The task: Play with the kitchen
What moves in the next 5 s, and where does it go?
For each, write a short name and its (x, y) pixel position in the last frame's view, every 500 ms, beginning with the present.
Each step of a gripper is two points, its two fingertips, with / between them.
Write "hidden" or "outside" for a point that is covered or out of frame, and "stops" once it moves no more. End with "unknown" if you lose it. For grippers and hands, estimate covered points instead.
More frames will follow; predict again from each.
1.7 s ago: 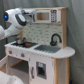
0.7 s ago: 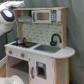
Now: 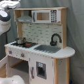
gripper: outside/(20, 0) outside/(19, 1) outside/(17, 1) outside/(16, 1) outside/(14, 2) outside/(14, 4) (8, 0)/(14, 6) (9, 0)/(15, 7) (9, 1)/(15, 7) (10, 1)/(15, 9) (11, 3)/(16, 10)

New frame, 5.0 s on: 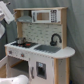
gripper: (11, 3)/(16, 10) (13, 4)/(18, 12) (17, 5)/(21, 13) (21, 8)/(23, 12) (24, 11)/(24, 11) (25, 12)/(25, 12) (28, 14)/(28, 14) (32, 16)/(32, 16) (36, 16)/(36, 16) (37, 16)/(37, 16) (39, 18)/(39, 18)

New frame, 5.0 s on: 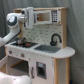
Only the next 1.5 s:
gripper: (39, 18)/(39, 18) (38, 19)/(38, 19) (39, 19)/(39, 19) (38, 16)/(38, 21)

